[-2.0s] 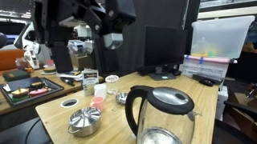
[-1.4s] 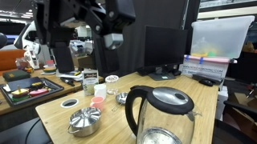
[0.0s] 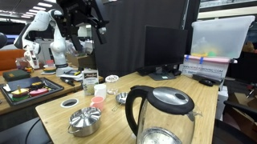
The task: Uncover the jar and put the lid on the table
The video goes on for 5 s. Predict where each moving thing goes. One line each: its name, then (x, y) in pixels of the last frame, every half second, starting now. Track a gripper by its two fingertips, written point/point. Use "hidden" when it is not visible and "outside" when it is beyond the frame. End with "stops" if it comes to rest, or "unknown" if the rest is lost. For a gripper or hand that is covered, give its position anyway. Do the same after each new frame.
gripper: (104, 43)/(81, 49) (97, 42)/(78, 45) (106, 47)/(91, 49) (105, 46)/(91, 48) (105, 48)/(91, 49) (113, 56)/(101, 58) (114, 66)/(102, 67) (115, 69)/(103, 70) (115, 72)/(103, 74) stops

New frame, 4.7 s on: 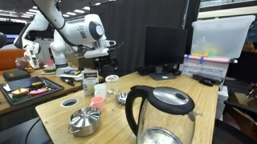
clear glass jar lid: (112, 78) (112, 78) (112, 78) (112, 78) (112, 78) (114, 68) (108, 66) (89, 78) (70, 93) (60, 102) (62, 107)
gripper: (116, 73)/(104, 74) (116, 73)/(105, 74) (117, 75)/(106, 76) (115, 76)/(109, 77) (115, 76)/(111, 77) (118, 66)/(114, 66) (112, 61)/(108, 62) (92, 74)/(87, 75) (75, 91)/(69, 91) (64, 99)/(59, 98) (66, 100)/(59, 99)

